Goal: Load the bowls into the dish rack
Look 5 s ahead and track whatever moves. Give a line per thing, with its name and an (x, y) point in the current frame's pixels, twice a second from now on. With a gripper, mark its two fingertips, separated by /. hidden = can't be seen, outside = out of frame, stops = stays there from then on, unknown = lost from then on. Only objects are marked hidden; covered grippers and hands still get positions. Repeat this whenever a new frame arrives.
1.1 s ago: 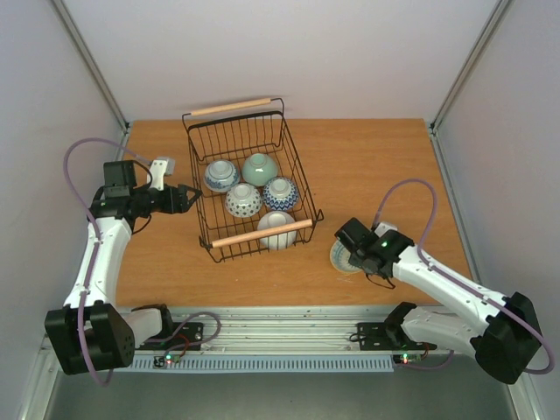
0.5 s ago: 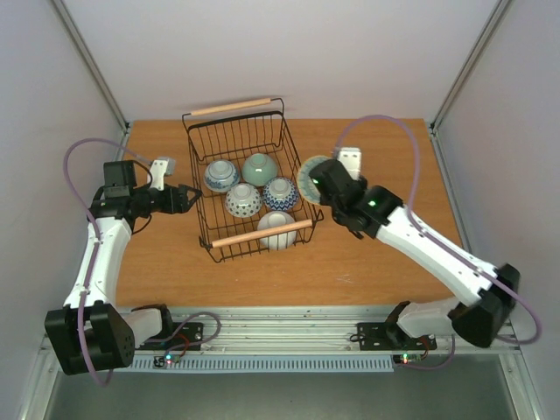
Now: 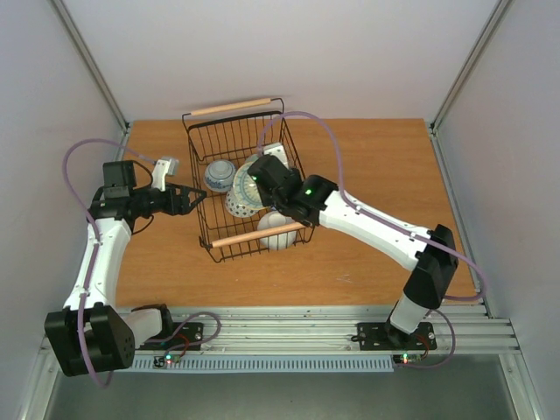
yellow and blue patterned bowl: (250, 183) (225, 195) (218, 198) (212, 201) (210, 203) (209, 204) (208, 204) (224, 201) (240, 206) (242, 218) (239, 225)
robot's left gripper: (189, 187)/(205, 193) (192, 188)/(207, 194) (199, 191)/(199, 191) (201, 193)/(201, 194) (202, 195)/(202, 195) (202, 196)/(202, 196) (199, 194)/(200, 195) (192, 186)/(202, 193) (179, 184)/(195, 187) stops
robot's right gripper: (265, 172)/(266, 171) (232, 181)/(233, 180) (218, 182)/(219, 181) (218, 194)/(236, 174) (220, 197)/(232, 174) (215, 207)/(224, 185) (215, 207)/(220, 195) (222, 200)/(233, 184) (228, 213)/(239, 195) (231, 221)/(240, 201) (227, 230)/(234, 210)

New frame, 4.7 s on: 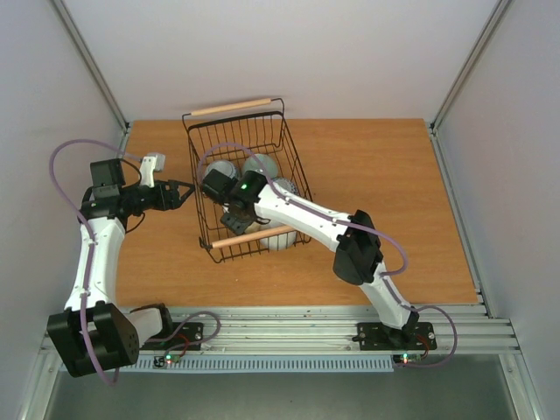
yellow and blue patterned bowl: (242, 222) (236, 227) (236, 228) (236, 233) (234, 238) (233, 240) (232, 245) (231, 256) stops
black wire dish rack: (250, 184) (250, 184) (250, 185) (250, 189) (249, 193) (248, 195) (248, 197) stops
blue floral bowl: (221, 176) (221, 176) (221, 177) (221, 181) (220, 184) (219, 187) (219, 188) stops
pale green bowl: (260, 170) (260, 170) (260, 171) (259, 174) (259, 178) (259, 181) (258, 182) stops
blue zigzag bowl: (280, 193) (280, 193) (280, 194) (280, 199) (280, 203) (280, 205) (279, 207) stops
plain white bowl: (277, 230) (277, 230) (277, 231) (277, 236) (276, 241) (276, 244) (276, 245) stops
robot's left gripper: (177, 184)/(194, 186) (177, 184)/(193, 186) (177, 184)/(193, 186) (177, 184)/(193, 186) (177, 184)/(193, 186) (177, 184)/(193, 186) (175, 184)/(192, 186) (173, 184)/(190, 186) (171, 184)/(189, 186) (171, 184)/(189, 186) (166, 184)/(185, 185)
robot's right gripper: (228, 225)/(236, 205) (225, 230)/(232, 210) (224, 232)/(231, 210) (219, 240)/(228, 209) (215, 247)/(222, 216) (213, 251)/(220, 220) (212, 254)/(218, 222) (211, 258)/(217, 227) (212, 254)/(221, 221) (250, 210)/(272, 181) (307, 193)/(340, 176)

